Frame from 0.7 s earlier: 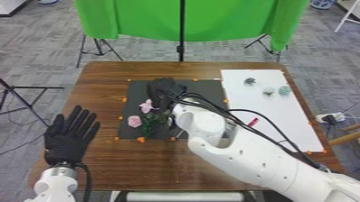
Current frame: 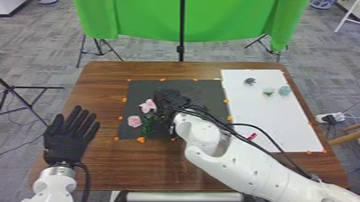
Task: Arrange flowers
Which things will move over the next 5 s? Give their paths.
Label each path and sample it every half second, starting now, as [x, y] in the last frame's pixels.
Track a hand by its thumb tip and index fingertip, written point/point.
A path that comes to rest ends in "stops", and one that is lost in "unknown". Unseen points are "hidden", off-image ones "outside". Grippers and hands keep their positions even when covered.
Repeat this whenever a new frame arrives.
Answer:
bluish-white flower: [269, 91] [269, 91] hidden hidden hidden hidden [196, 94] [191, 105] [186, 116] stops
left robot hand: [60, 116]/[78, 107] [58, 117]/[77, 108] [55, 119]/[73, 110] [54, 120]/[72, 111] [54, 121]/[72, 112] [54, 121]/[73, 112] [55, 120]/[74, 111] [57, 119]/[75, 110] [58, 118]/[76, 109] stops
right robot hand: [160, 114]/[156, 104] [163, 108]/[164, 93] [228, 86]/[223, 79] [252, 86]/[247, 81] [262, 92]/[259, 88] [241, 96]/[237, 91] [199, 98]/[193, 92] [192, 106]/[186, 98] [184, 115]/[178, 104] [251, 85]/[260, 68] [282, 95]/[278, 89]

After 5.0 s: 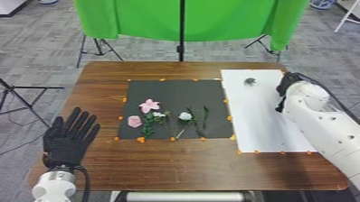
round pale teal flower: hidden hidden [208, 102] [201, 107] [197, 109] [196, 103] stops
dark blue-gray flower: [250, 81] [250, 81] [250, 81] [250, 81] [250, 81] [250, 81] [250, 81] [249, 82] [241, 89] [226, 102] [212, 115]
right robot hand: [282, 95]/[278, 89] [274, 97]/[270, 92] [234, 101]/[229, 96] [204, 108]/[198, 102] [198, 108]/[194, 100] [208, 97]/[209, 85] [249, 79]/[251, 66] [252, 88]/[249, 80] [244, 91]/[239, 86] [229, 104]/[225, 96] [214, 116]/[212, 107]

